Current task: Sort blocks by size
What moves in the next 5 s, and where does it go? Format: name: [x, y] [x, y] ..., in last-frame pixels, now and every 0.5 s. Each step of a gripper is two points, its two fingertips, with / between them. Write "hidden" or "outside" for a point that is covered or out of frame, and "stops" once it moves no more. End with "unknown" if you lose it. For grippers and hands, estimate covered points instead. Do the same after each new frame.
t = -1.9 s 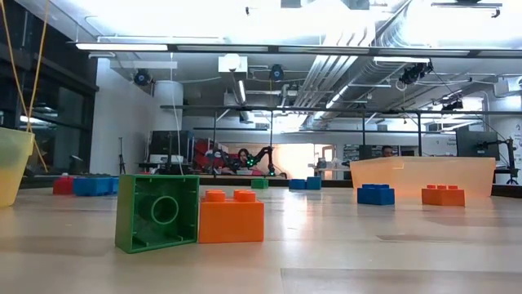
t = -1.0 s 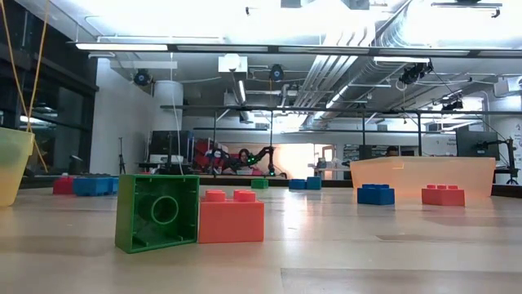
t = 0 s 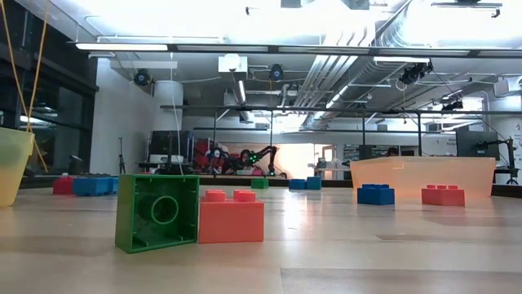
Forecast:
large teal block: hidden hidden [137, 3] hidden [6, 181] [10, 235] [10, 235] [10, 235] [15, 236] [27, 238] [40, 240]
robot's left gripper: outside outside outside outside outside outside outside outside [105, 111]/outside [172, 167]/outside [182, 101]/outside
robot's right gripper: outside outside outside outside outside [147, 31]/[177, 78] outside/[299, 44] outside outside outside outside

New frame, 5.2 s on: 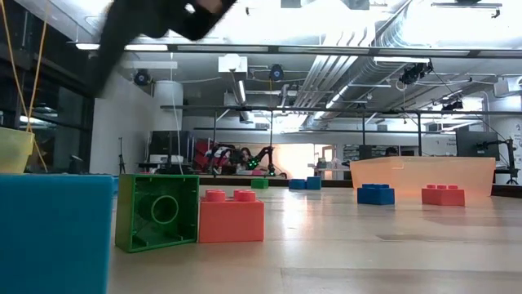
large teal block: [45, 241] [102, 240] [106, 240] [106, 240] [114, 237] [61, 200] [63, 185] [49, 176] [56, 177] [98, 149] [148, 12]
small green block: [157, 212] hidden hidden hidden hidden [166, 202] [166, 202] [166, 202] [166, 202] hidden [166, 202]
small orange block: [231, 218] [237, 217] [237, 217] [237, 217] [240, 217] stops
robot's left gripper: [79, 106]/outside [132, 177]/outside [234, 125]/[33, 151] [163, 155]/outside [186, 172]/outside [185, 242]/outside [169, 257]/outside [146, 215]/outside [189, 190]/outside [174, 169]/[113, 180] outside

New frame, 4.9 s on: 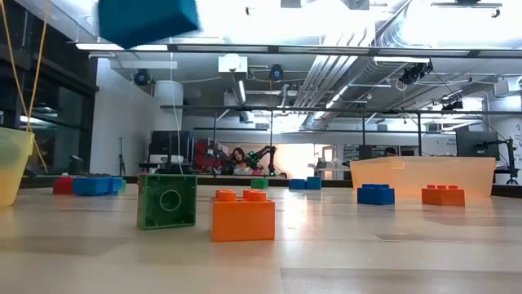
small blue block: [376, 194] [376, 194] [376, 194] [376, 194] [376, 194] [376, 194] [376, 194] [376, 194] [377, 194] [386, 142] hidden
robot's left gripper: [163, 4]/outside outside outside outside [161, 52]/[156, 28] [196, 70]/[190, 34] [199, 78]/[199, 45] stops
robot's right gripper: outside outside/[410, 14] outside outside [350, 125]/[370, 129] [354, 144]/[390, 154] [363, 182]/[389, 185] [362, 200]/[388, 204] [371, 211]/[385, 212] [378, 145]/[385, 142] [397, 130]/[412, 126]

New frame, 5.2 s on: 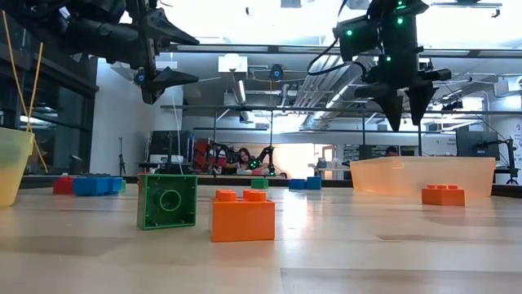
small orange block: [443, 195] [443, 195] [443, 195] [442, 195] [426, 161] [403, 110] hidden hidden hidden hidden hidden
robot's left gripper: [198, 80]/[199, 47] [198, 80]/[199, 47] [198, 80]/[199, 47] [198, 80]/[199, 47] [198, 81]/[198, 48] [197, 84]/[197, 51] [197, 84]/[197, 51] [196, 85]/[197, 52] [195, 87]/[197, 54] [193, 91]/[195, 58] [194, 83]/[194, 48]
robot's right gripper: [396, 131]/[415, 126] [426, 130]/[452, 133] [428, 175]/[458, 177] [428, 213]/[457, 209] [424, 169]/[438, 166] [404, 127]/[424, 121] [379, 101]/[409, 113] outside outside outside [397, 102]/[412, 101]

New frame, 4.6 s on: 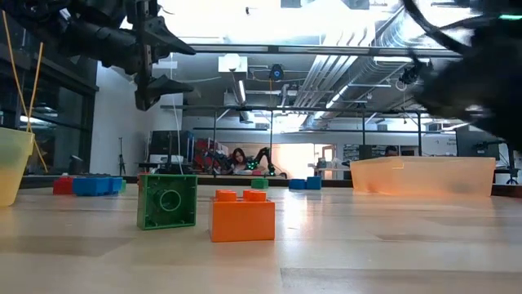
small red block: [65, 185] [65, 185] [65, 185] [65, 185] [65, 185] [65, 185] [65, 185] [70, 185] [126, 140] [252, 88] [351, 95]
robot's left gripper: [193, 90]/[195, 57] [194, 83]/[194, 48] [194, 82]/[193, 46] [117, 112]/[126, 104] [77, 147]/[59, 145] [75, 161]/[78, 160] [63, 177]/[84, 182] [60, 193]/[82, 197] [120, 153]/[128, 151] [248, 89]/[253, 82] [360, 98]/[365, 90]
robot's right gripper: outside [399, 101]/[413, 98] [369, 114]/[395, 110] [344, 99]/[371, 104] [343, 114]/[369, 116] [330, 112]/[357, 117] [331, 113]/[356, 117] [331, 112]/[355, 116] [332, 96]/[356, 103] [339, 33]/[364, 51] [330, 20]/[355, 40]

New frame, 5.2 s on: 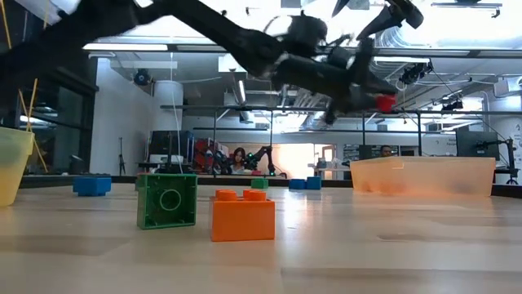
translucent orange bin: [423, 176] [423, 176] [423, 176] [423, 176] [411, 176] [399, 176] [387, 176] stops
robot's left gripper: [385, 103]/[391, 95] [376, 127]/[395, 111] [278, 103]/[288, 87] [217, 31]/[219, 2] [189, 8]/outside [188, 13]/outside [194, 45]/[196, 20] [192, 139]/[173, 141] [201, 177]/[177, 182] [207, 186]/[203, 187] [326, 76]/[329, 73]
robot's right gripper: [330, 19]/[354, 39] [332, 20]/[356, 38] [380, 84]/[403, 85] [384, 143]/[384, 142] [368, 167]/[368, 167] [341, 167]/[341, 167] [364, 117]/[364, 117] [369, 81]/[369, 81] [366, 85]/[366, 85] [369, 82]/[369, 82] [336, 17]/[336, 17]

